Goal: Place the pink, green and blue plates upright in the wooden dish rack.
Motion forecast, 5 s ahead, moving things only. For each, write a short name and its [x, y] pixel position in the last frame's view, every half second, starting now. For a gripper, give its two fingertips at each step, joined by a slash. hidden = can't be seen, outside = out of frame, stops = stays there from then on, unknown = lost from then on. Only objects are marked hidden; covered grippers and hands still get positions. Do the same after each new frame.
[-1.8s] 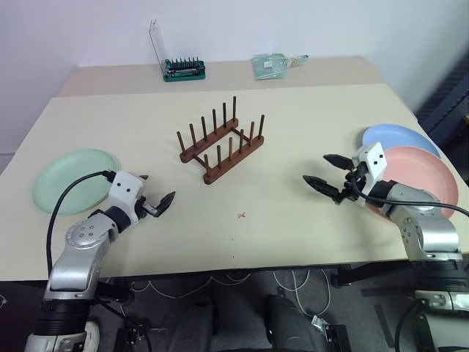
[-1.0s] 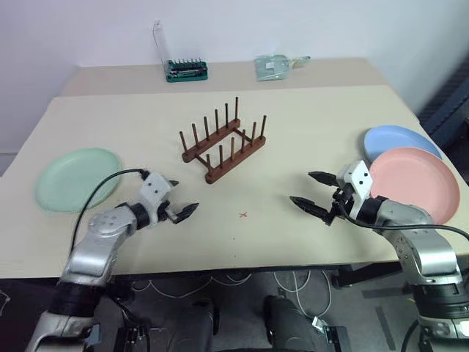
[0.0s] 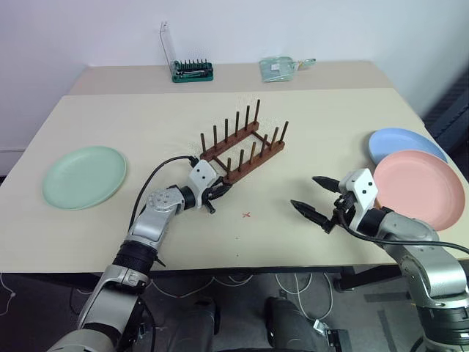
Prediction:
wooden dish rack: [243, 144] [271, 163] [281, 170] [281, 168] [277, 158] [276, 154] [276, 152] [279, 152] stops
pink plate: [418, 190] [418, 190] [417, 189] [414, 188] [412, 186] [412, 186] [412, 186] [416, 188] [419, 190] [420, 191] [380, 133]
left gripper: [232, 184]/[223, 177] [243, 202]/[236, 183] [245, 218]/[241, 201] [247, 218]/[244, 209] [245, 192]/[240, 186] [244, 188]/[237, 183] [241, 185]/[234, 180] [270, 207]/[267, 198] [280, 216]/[277, 206] stops
right gripper: [290, 200]/[312, 177] [296, 209]/[318, 186] [308, 211]/[320, 198] [314, 203]/[317, 199] [307, 186]/[311, 183] [306, 180]/[309, 177] [307, 179]/[311, 176] [348, 205]/[369, 196] [371, 210]/[391, 202] [382, 204]/[390, 199] [361, 146]/[366, 142]

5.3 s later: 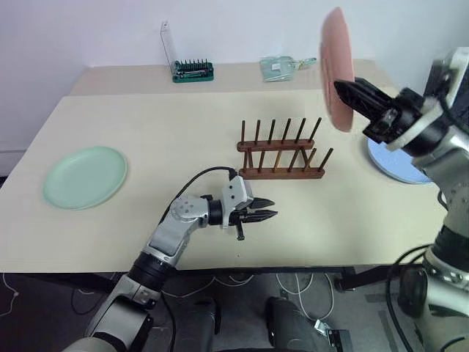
wooden dish rack: [282, 153] [279, 152] [277, 152] [277, 152] [275, 151] [273, 151] [272, 150] [275, 151] [277, 151] [277, 151] [273, 150]
pink plate: [337, 70] [328, 95] [324, 93] [319, 94] [316, 105] [313, 116] [312, 125] [316, 126] [320, 127] [320, 127] [315, 125]
green plate: [85, 177] [81, 180] [79, 182] [79, 182] [76, 183] [73, 184] [72, 184] [75, 180] [92, 162] [158, 103] [212, 76]
blue plate: [407, 155] [403, 153] [400, 152] [400, 152] [397, 150] [395, 149] [394, 148] [397, 151] [400, 154] [400, 154] [395, 151]
left gripper: [278, 212]/[275, 203] [270, 211]/[266, 202] [269, 210]/[265, 201] [266, 208]/[262, 199] [229, 179]/[215, 172] [192, 150]/[168, 146] [149, 141]/[123, 139] [91, 184]/[81, 189] [73, 181]/[70, 186] [119, 107]/[115, 111] [169, 69]/[166, 73]
right gripper: [334, 82]/[339, 80] [328, 93]/[333, 91] [326, 90]/[331, 89] [322, 91]/[327, 88] [302, 119]/[308, 106] [283, 148]/[289, 123] [263, 171]/[269, 137] [244, 175]/[247, 142] [236, 172]/[241, 142] [228, 149]/[235, 118] [228, 130]/[229, 109]

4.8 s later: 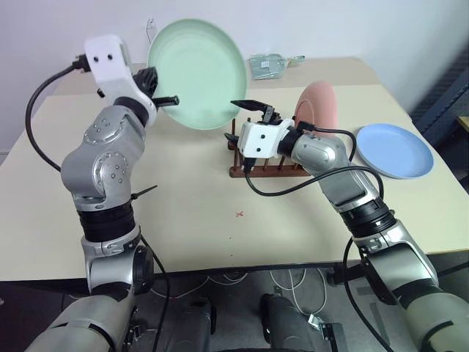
green plate: [197, 74] [229, 79] [233, 76] [272, 64] [285, 90] [284, 114] [282, 120] [281, 123] stops
blue plate: [395, 151] [395, 151] [394, 150] [394, 150] [394, 150] [396, 150] [396, 150] [396, 150] [397, 150] [407, 147] [413, 31]
left gripper: [155, 68]/[152, 73] [186, 70]/[183, 74] [154, 40]/[117, 53] [210, 137]/[184, 124] [239, 177]/[219, 154] [245, 182]/[224, 158] [248, 184]/[228, 159] [251, 186]/[232, 161] [254, 188]/[235, 163] [260, 185]/[239, 159] [262, 182]/[242, 156]
right gripper: [224, 133]/[230, 102] [232, 125]/[229, 117] [234, 120]/[233, 113] [267, 88]/[272, 85] [280, 93]/[284, 92] [279, 98]/[284, 96] [309, 117]/[322, 112] [348, 140]/[370, 131] [366, 168]/[392, 153] [378, 162]/[387, 154] [385, 39]/[392, 34]

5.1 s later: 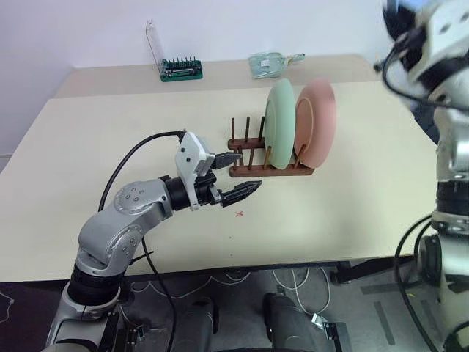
pink plate: [315, 123] [312, 124] [316, 124] [317, 125] [322, 127] [320, 127] [317, 129] [311, 131] stops
blue plate: [414, 2] [251, 22] [224, 76] [242, 86] [261, 92] [261, 93] [258, 93] [250, 88] [242, 86] [244, 96] [244, 111]
left gripper: [262, 181]/[242, 155] [214, 183]/[193, 163] [204, 188]/[183, 169] [206, 189]/[186, 170] [208, 190]/[188, 171] [210, 191]/[190, 171] [212, 190]/[192, 170] stops
right gripper: [386, 9]/[394, 4] [244, 10]/[250, 8] [215, 65]/[220, 64] [235, 71]/[241, 69] [259, 79]/[264, 77] [257, 79]/[262, 78] [253, 79]/[258, 78] [243, 72]/[248, 70] [234, 70]/[239, 68] [237, 71]/[246, 70] [245, 54]/[269, 51]

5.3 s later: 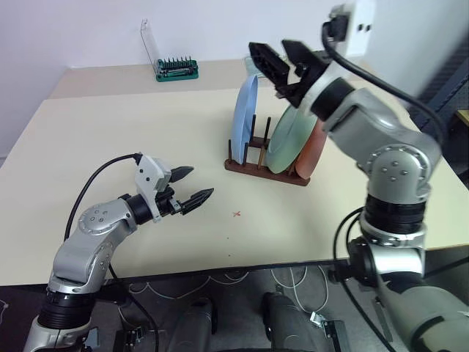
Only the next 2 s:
pink plate: [314, 133] [320, 134] [326, 135] [324, 135] [322, 136]
green plate: [292, 132] [299, 132] [303, 133] [292, 131] [285, 128]
right gripper: [249, 43]/[283, 40] [292, 113]/[306, 107] [307, 157]/[310, 153] [293, 154]/[296, 150] [313, 181]/[315, 177]

